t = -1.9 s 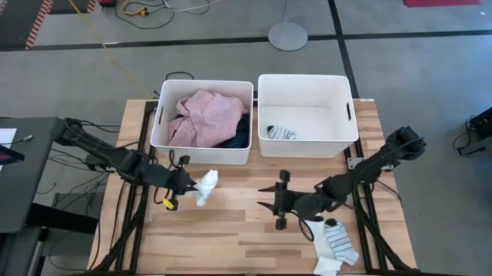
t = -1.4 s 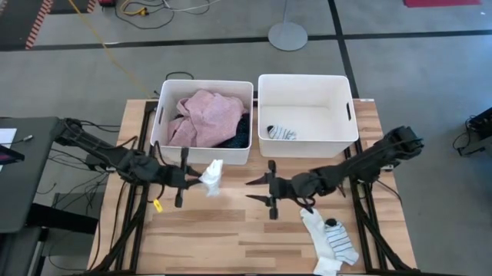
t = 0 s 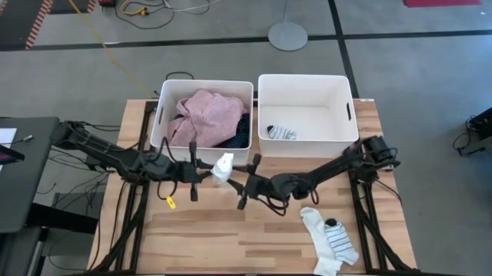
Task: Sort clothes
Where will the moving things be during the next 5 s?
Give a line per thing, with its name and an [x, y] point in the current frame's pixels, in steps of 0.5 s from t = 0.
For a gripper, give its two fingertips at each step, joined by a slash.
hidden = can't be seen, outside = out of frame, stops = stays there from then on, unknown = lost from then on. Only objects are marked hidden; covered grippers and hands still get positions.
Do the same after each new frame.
white sock: [223, 168] [221, 170] [220, 172] [221, 172] [222, 172] [233, 164] [256, 139] [272, 132] [287, 130] [298, 129] [299, 128]
robot's left gripper: [222, 169]/[222, 170] [221, 173]/[221, 174] [221, 175]/[221, 176] [221, 176]/[221, 176] [222, 175]/[221, 176] [221, 169]/[220, 177] [214, 172]/[211, 187] [212, 179]/[208, 194] stops
robot's right gripper: [223, 177]/[227, 166] [227, 179]/[231, 168] [224, 178]/[227, 167] [226, 174]/[226, 174] [226, 176]/[226, 176] [234, 166]/[234, 166] [255, 137]/[255, 137] [294, 80]/[294, 80] [303, 95]/[303, 95] [301, 110]/[308, 105] [299, 133]/[306, 121]

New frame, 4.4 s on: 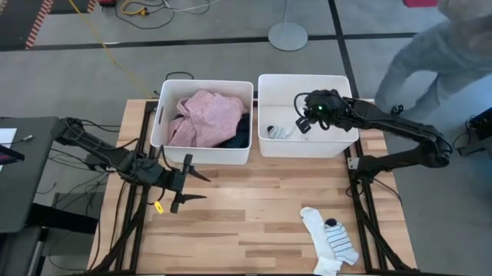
long white sock: [321, 242] [321, 242] [321, 242] [321, 242] [321, 242] [321, 242] [320, 242] [312, 239] [275, 212] [248, 176] [242, 176]
striped ankle sock: [341, 242] [341, 242] [341, 242] [341, 242] [341, 242] [341, 242] [339, 241] [327, 231] [294, 213] [291, 198] [291, 198]
robot's left gripper: [210, 182]/[206, 197] [210, 183]/[206, 197] [210, 183]/[206, 197] [210, 183]/[205, 197] [210, 183]/[205, 197] [209, 184]/[205, 198] [209, 184]/[205, 198] [210, 184]/[206, 198] [213, 183]/[209, 198] [229, 178]/[227, 194] [243, 170]/[243, 186]
robot's right gripper: [303, 109]/[307, 105] [299, 124]/[307, 113] [307, 182]/[309, 169] [310, 219]/[313, 205] [312, 222]/[316, 209] [312, 221]/[316, 210] [308, 221]/[311, 214] [300, 213]/[300, 212] [267, 192]/[267, 192] [251, 167]/[251, 167] [245, 160]/[245, 160]

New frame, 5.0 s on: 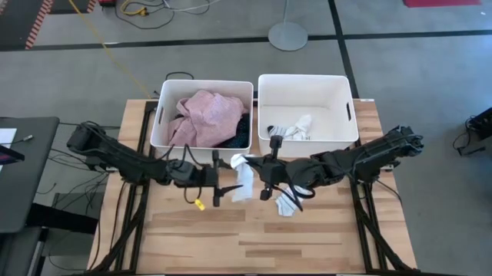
long white sock: [242, 176] [246, 174] [254, 175] [258, 148] [268, 125] [283, 120] [282, 123] [286, 132] [289, 134] stops
robot's left gripper: [243, 170]/[243, 186] [250, 173]/[250, 175] [255, 169]/[255, 169] [261, 141]/[261, 141] [270, 114]/[270, 114] [288, 101]/[288, 101] [283, 109]/[282, 114] [277, 118]/[275, 130] [275, 114]/[273, 126] [260, 121]/[255, 134] [231, 130]/[226, 145]
robot's right gripper: [245, 160]/[245, 160] [247, 165]/[247, 165] [257, 179]/[258, 176] [275, 194]/[276, 188] [275, 205]/[277, 191] [279, 215]/[282, 202] [289, 217]/[294, 205] [296, 214]/[303, 204] [295, 211]/[302, 201] [292, 208]/[298, 199] [290, 203]/[296, 196]

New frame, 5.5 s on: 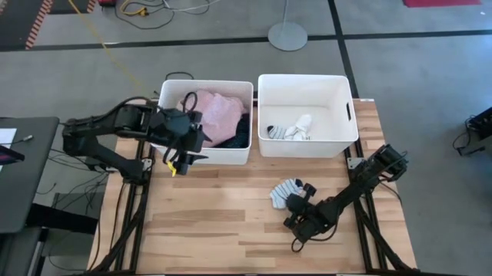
striped ankle sock: [286, 194] [276, 197] [266, 199] [255, 196] [246, 193] [245, 190] [246, 186] [253, 162] [262, 132] [277, 114] [286, 114]
robot's left gripper: [212, 142]/[208, 156] [209, 159]/[204, 172] [219, 175]/[213, 188] [230, 185]/[223, 198] [243, 183]/[237, 195] [242, 184]/[239, 190] [243, 184]/[243, 185] [250, 160]/[250, 160] [253, 125]/[253, 125] [274, 108]/[274, 109] [286, 108]/[286, 109]
robot's right gripper: [287, 201]/[288, 200] [278, 201]/[278, 201] [269, 197]/[269, 197] [261, 195]/[261, 195] [254, 189]/[254, 189] [253, 188]/[253, 188] [253, 187]/[253, 187] [260, 193]/[263, 181] [269, 202]/[273, 189] [273, 206]/[277, 194] [276, 210]/[279, 197]

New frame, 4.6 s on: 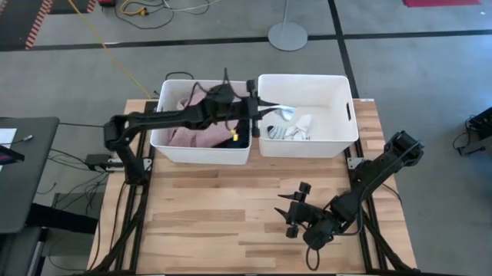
striped ankle sock: [281, 112] [288, 114] [275, 132] stops
robot's left gripper: [278, 107]/[278, 107] [286, 108]/[286, 109] [285, 107]/[285, 117] [278, 119]/[275, 130] [254, 135]/[250, 146] [228, 141]/[224, 153] [209, 146]/[206, 158] [193, 158]/[191, 170] [191, 171]/[187, 183] [191, 178]/[187, 189] [191, 177]/[187, 189]
robot's right gripper: [274, 207]/[278, 195] [276, 209]/[279, 197] [275, 210]/[279, 197] [276, 211]/[279, 198] [278, 209]/[281, 195] [292, 208]/[293, 193] [307, 205]/[307, 190] [315, 202]/[314, 187] [323, 195]/[322, 183] [332, 188]/[331, 179] [329, 194]/[327, 184]

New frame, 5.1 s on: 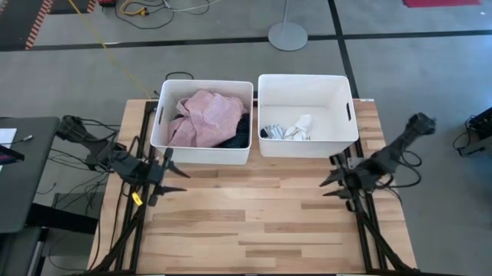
robot's left gripper: [190, 178]/[187, 190] [195, 187]/[191, 198] [188, 179]/[186, 190] [187, 176]/[185, 186] [187, 179]/[185, 189] [187, 184]/[183, 194] stops
robot's right gripper: [325, 195]/[322, 186] [303, 186]/[301, 177] [303, 183]/[301, 176] [308, 175]/[307, 169] stops

